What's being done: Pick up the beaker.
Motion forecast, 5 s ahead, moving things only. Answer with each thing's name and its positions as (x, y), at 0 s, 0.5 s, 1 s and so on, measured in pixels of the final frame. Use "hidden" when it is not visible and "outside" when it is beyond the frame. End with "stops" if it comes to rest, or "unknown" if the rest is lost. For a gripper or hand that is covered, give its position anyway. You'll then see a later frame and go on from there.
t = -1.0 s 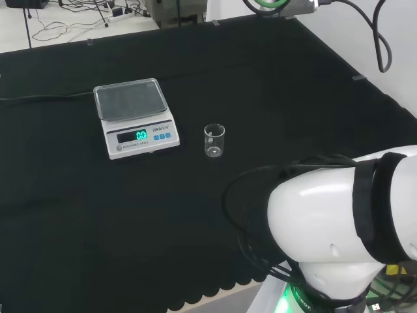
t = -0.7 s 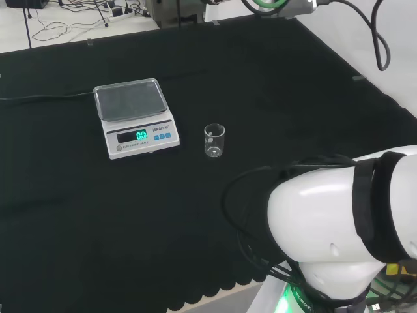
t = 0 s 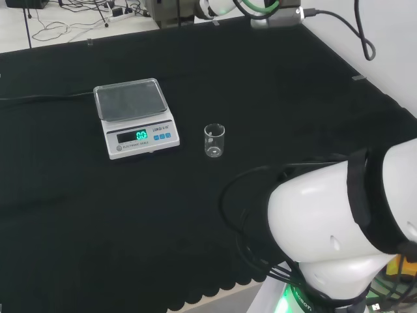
robot's hand: outside (207, 12) (204, 34) (202, 57) (200, 70) (199, 86) (198, 95) (198, 111) (197, 114) (201, 128) (206, 134)

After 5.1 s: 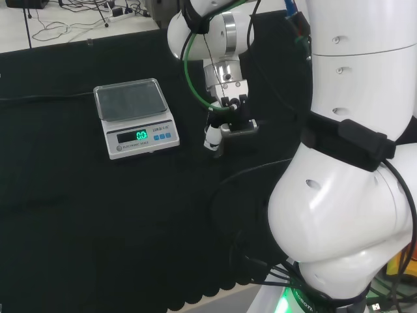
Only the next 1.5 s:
clear glass beaker: (214, 140) (214, 136) (212, 120) (210, 109)
robot's hand: (208, 136) (214, 137) (213, 124) unknown

